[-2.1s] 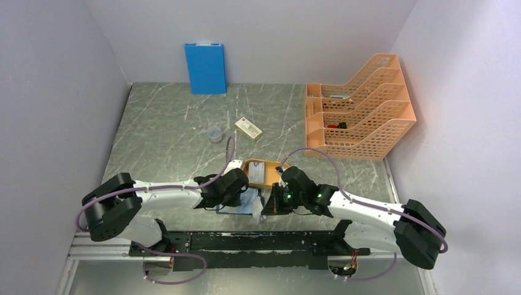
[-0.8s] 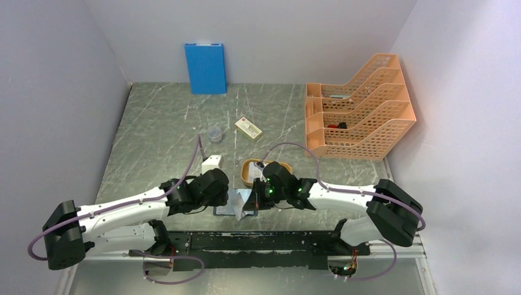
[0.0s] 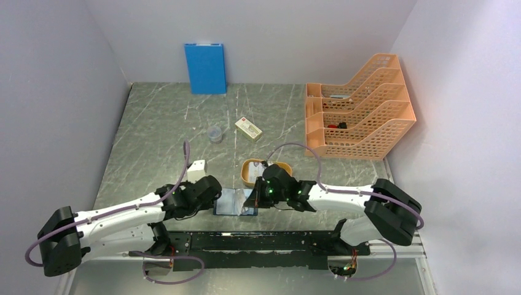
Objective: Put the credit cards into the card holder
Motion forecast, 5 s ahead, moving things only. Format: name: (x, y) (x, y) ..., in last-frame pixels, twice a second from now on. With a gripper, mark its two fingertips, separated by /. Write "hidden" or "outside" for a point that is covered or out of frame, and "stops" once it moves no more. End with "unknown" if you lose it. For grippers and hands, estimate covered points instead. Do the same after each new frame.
silver credit card: (242, 205) (241, 204) (240, 203) (240, 202) (238, 202) (237, 203) (234, 203) (232, 203) (230, 204) stops
robot's left gripper: (205, 199)/(212, 198) (204, 207)/(210, 206) (208, 206)/(214, 206) (212, 206)/(216, 206) (213, 207)/(216, 206) (213, 207)/(215, 207) (213, 208)/(215, 207) (214, 209)/(216, 208) (216, 209)/(217, 209) (215, 210)/(216, 209) (211, 210)/(212, 209)
robot's right gripper: (245, 204)/(245, 204) (243, 205)/(243, 205) (243, 205)/(243, 205) (242, 203)/(242, 203) (240, 204)/(240, 205) (239, 205)/(240, 205) (236, 206)/(236, 206) (231, 205)/(239, 208) (226, 206)/(235, 208) (224, 207)/(234, 207) (225, 205)/(239, 205)

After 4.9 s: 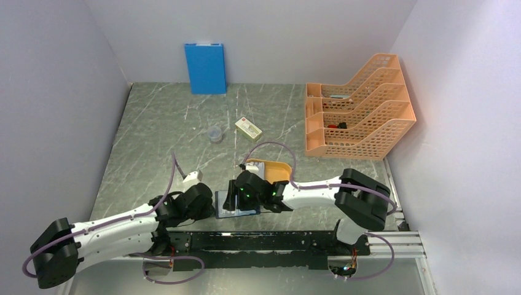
silver credit card: (256, 172) hidden (256, 172) (256, 172) (256, 172) (258, 172) (259, 172) (262, 171) (266, 168) (266, 160) (265, 160)
robot's left gripper: (213, 210)/(214, 209) (205, 203)/(216, 200) (221, 178)/(238, 178) (235, 173)/(252, 174) (232, 176)/(247, 176) (231, 177)/(246, 177) (231, 179)/(246, 179) (230, 180)/(245, 179) (229, 179)/(244, 179) (217, 176)/(231, 174) (208, 185)/(223, 182)
robot's right gripper: (224, 206)/(237, 206) (244, 173)/(257, 174) (260, 164)/(272, 167) (257, 171)/(268, 174) (261, 173)/(267, 175) (261, 173)/(268, 175) (263, 175)/(266, 176) (266, 172)/(266, 172) (270, 171)/(270, 171) (270, 162)/(270, 162) (271, 162)/(271, 162)

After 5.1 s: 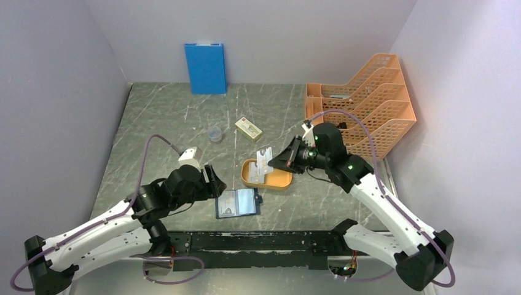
silver credit card: (265, 160) (265, 177) (266, 189) (267, 201) (267, 204) (264, 208) (262, 209) (263, 209) (263, 209) (261, 209) (258, 209)
robot's left gripper: (210, 186)/(225, 185) (228, 201)/(244, 204) (235, 200)/(248, 202) (238, 201)/(245, 202) (240, 200)/(240, 200) (238, 200)/(239, 201) (232, 199)/(243, 201) (235, 200)/(245, 201) (239, 200)/(239, 200) stops
robot's right gripper: (270, 164)/(270, 164) (273, 203)/(273, 203) (272, 204)/(272, 204) (271, 203)/(271, 203) (271, 205)/(271, 205) (269, 210)/(269, 210) (265, 211)/(265, 211) (266, 210)/(266, 210) (268, 211)/(268, 211) (265, 210)/(265, 210) (263, 210)/(263, 210)

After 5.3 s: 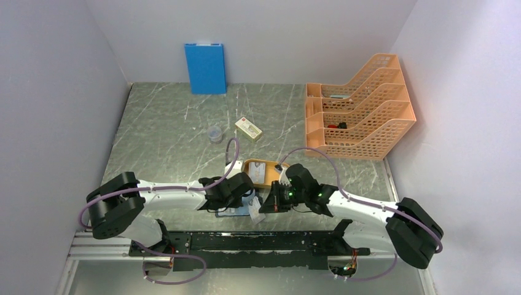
silver credit card: (256, 209) (251, 209) (241, 210) (234, 210) (235, 208) (237, 205) (237, 203) (234, 203) (234, 203) (232, 203) (228, 203)
robot's left gripper: (239, 200)/(239, 200) (229, 200)/(237, 201) (222, 194)/(232, 194) (213, 197)/(222, 197) (200, 203)/(208, 201) (202, 208)/(210, 206) (205, 209)/(212, 207) stops
robot's right gripper: (260, 211)/(260, 211) (256, 211)/(256, 211) (242, 210)/(242, 210) (238, 209)/(238, 209) (244, 204)/(244, 204) (242, 204)/(242, 204) (240, 204)/(240, 204) (237, 206)/(237, 206) (238, 205)/(238, 205) (236, 205)/(236, 205) (231, 206)/(231, 206)

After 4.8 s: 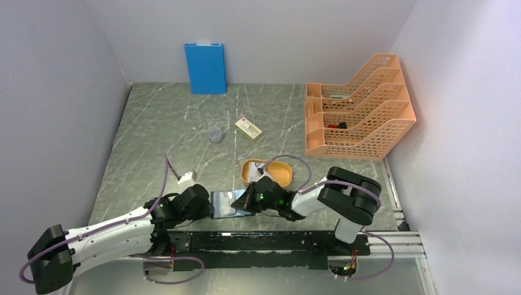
robot's left gripper: (208, 210)/(213, 208) (209, 210)/(213, 208) (209, 210)/(214, 208) (205, 211)/(209, 209) (207, 209)/(207, 209) (209, 208)/(209, 208) (209, 208)/(209, 208) (204, 199)/(211, 197) (211, 185)/(226, 185) (210, 191)/(224, 191) (210, 193)/(224, 192)
robot's right gripper: (233, 205)/(233, 205) (227, 204)/(233, 206) (223, 207)/(230, 208) (221, 208)/(229, 208) (222, 208)/(230, 208) (220, 212)/(228, 210) (218, 210)/(229, 209) (234, 184)/(245, 183) (267, 170)/(278, 173) (261, 172)/(270, 175) (261, 174)/(266, 176)

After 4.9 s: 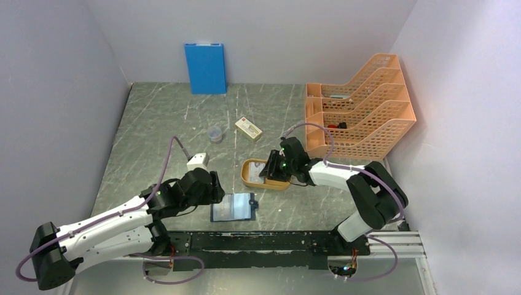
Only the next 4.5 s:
silver credit card: (256, 172) (259, 172) (261, 171) (265, 170) (269, 168) (269, 165) (267, 183) (263, 205) stops
robot's left gripper: (210, 193)/(224, 192) (210, 193)/(224, 193) (210, 194)/(223, 193) (207, 193)/(221, 192) (203, 189)/(217, 186) (206, 192)/(219, 191) (224, 202)/(238, 204) (229, 203)/(244, 205) (232, 203)/(243, 204) (234, 202)/(236, 203)
robot's right gripper: (260, 175)/(267, 177) (264, 173)/(266, 174) (265, 171)/(265, 171) (270, 170)/(270, 170) (275, 168)/(275, 168) (274, 165)/(274, 165) (276, 205)/(276, 205) (268, 205)/(268, 205) stops

